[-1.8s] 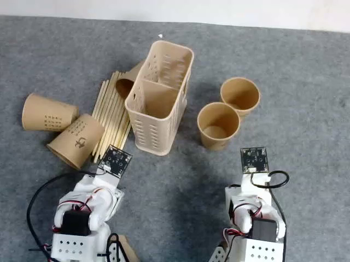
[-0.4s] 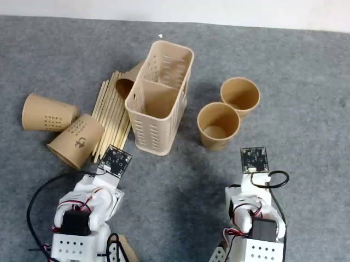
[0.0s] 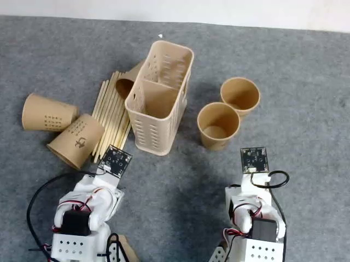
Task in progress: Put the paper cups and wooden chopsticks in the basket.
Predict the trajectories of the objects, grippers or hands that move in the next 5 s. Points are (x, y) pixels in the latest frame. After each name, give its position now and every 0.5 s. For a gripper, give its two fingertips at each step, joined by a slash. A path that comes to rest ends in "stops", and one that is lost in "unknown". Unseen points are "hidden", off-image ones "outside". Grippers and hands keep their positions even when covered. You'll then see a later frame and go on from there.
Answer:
brown paper cup: (77, 140) (77, 140) (77, 140) (77, 140) (77, 140) (75, 139) (70, 129) (59, 105) (58, 61) (125, 21) (155, 47)
brown paper cup: (49, 114) (49, 114) (49, 114) (49, 114) (49, 114) (51, 109) (54, 93) (57, 77) (59, 75) hidden (56, 76)
left gripper: (109, 176)/(114, 178) (102, 171)/(108, 173) (44, 166)/(56, 165) (45, 155)/(70, 151) (46, 143)/(84, 137) (56, 153)/(88, 146) (60, 143)/(80, 138) (60, 116)/(71, 115) (66, 76)/(74, 76) (123, 41)/(129, 44) (147, 63)/(152, 68)

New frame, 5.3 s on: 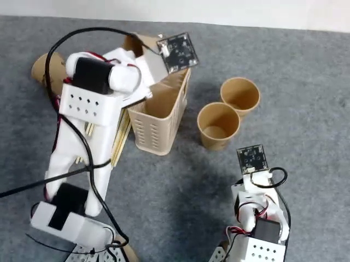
brown paper cup: (151, 56) (158, 60) (164, 65) (167, 67) stops
brown paper cup: (240, 98) (240, 98) (240, 98) (240, 98) (240, 98) (237, 96) (242, 59) (205, 46) (175, 57) (169, 62) (167, 63)
brown paper cup: (218, 126) (218, 126) (218, 126) (218, 126) (218, 126) (217, 126) (218, 126) (219, 126) (219, 126) (219, 126) (222, 108)
left gripper: (142, 70)/(148, 75) (127, 68)/(138, 75) (111, 66)/(129, 75) (88, 78)/(109, 83) (77, 117)/(96, 119) (73, 135)/(91, 137) (75, 137)/(93, 139) stops
right gripper: (247, 177)/(253, 176) (250, 177)/(256, 176) (252, 177)/(258, 176) (264, 167)/(272, 167) (255, 119)/(273, 119) (246, 98)/(259, 98) (254, 69)/(262, 69) (220, 57)/(228, 56) (208, 62)/(220, 61) (232, 63)/(251, 62) (240, 68)/(256, 68)

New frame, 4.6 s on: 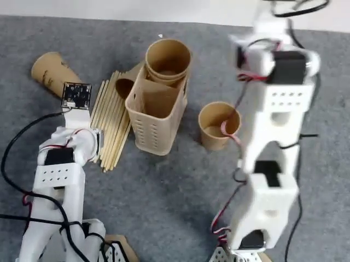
brown paper cup: (56, 76) (56, 76) (56, 76) (56, 76) (56, 76) (57, 76) (58, 76) (61, 77) (70, 79) (93, 89) (103, 91)
brown paper cup: (219, 126) (223, 104) (228, 82) (213, 45) (183, 47) (175, 55) (169, 60) stops
left gripper: (75, 139)/(94, 141) (75, 139)/(94, 141) (75, 139)/(94, 141) (75, 139)/(94, 141) (75, 139)/(94, 141) (56, 126)/(75, 125) (25, 96)/(44, 91) (26, 79)/(43, 73) (35, 75)/(51, 68) (58, 75)/(74, 73) (85, 77)/(99, 79)
right gripper: (236, 63)/(257, 62) (241, 70)/(256, 70) (246, 77)/(255, 77) (234, 56)/(242, 55) (202, 54)/(210, 52) (194, 73)/(208, 70) (190, 106)/(213, 101) (199, 142)/(218, 135) (207, 165)/(223, 158) stops

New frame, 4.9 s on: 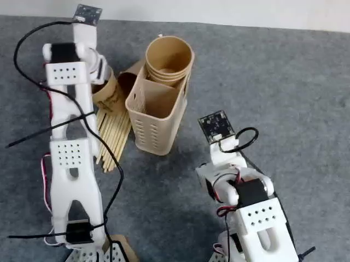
brown paper cup: (106, 91) (91, 91) (75, 91) (76, 89) (77, 88) (78, 86) (79, 83) stops
left gripper: (89, 78)/(103, 80) (68, 71)/(84, 72) (48, 63)/(66, 63) (59, 71)/(79, 73) (71, 78)/(93, 83) (82, 86)/(107, 93) (82, 70)/(108, 78) (100, 73)/(124, 87) (112, 69)/(129, 82) (96, 62)/(110, 72) (97, 61)/(116, 74)

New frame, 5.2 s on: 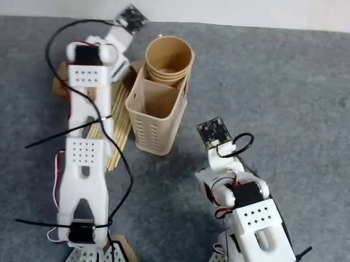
brown paper cup: (79, 83) (79, 83) (79, 83) (79, 83) (79, 83) hidden hidden (79, 83) (81, 83) (91, 82) (101, 81)
brown paper cup: (140, 73) (138, 65) (125, 38) (133, 22) (162, 86) (163, 72) (166, 61) (168, 58) stops
left gripper: (105, 64)/(127, 80) (124, 69)/(129, 73) (108, 51)/(114, 55) (110, 36)/(116, 40) (139, 88)/(145, 93) (139, 72)/(145, 78) (129, 58)/(144, 68) (72, 62)/(92, 69) (28, 74)/(47, 74) (55, 72)/(73, 74) (82, 70)/(100, 74)

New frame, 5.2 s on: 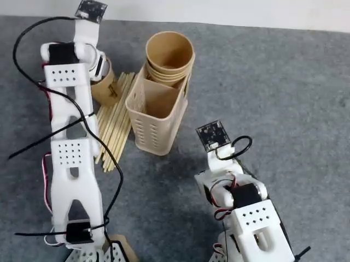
brown paper cup: (102, 81) (96, 81) (96, 81) (89, 78) (81, 74) (79, 45) (138, 27) (157, 37) (163, 46) (165, 50) (165, 53)
left gripper: (86, 69)/(103, 73) (49, 57)/(67, 59) (63, 67)/(94, 74) (73, 71)/(93, 77) (82, 76)/(92, 80) (88, 57)/(94, 60) (143, 48)/(148, 52) (161, 55)/(166, 59) (168, 59)/(174, 63) (169, 58)/(177, 64) (169, 57)/(180, 65)

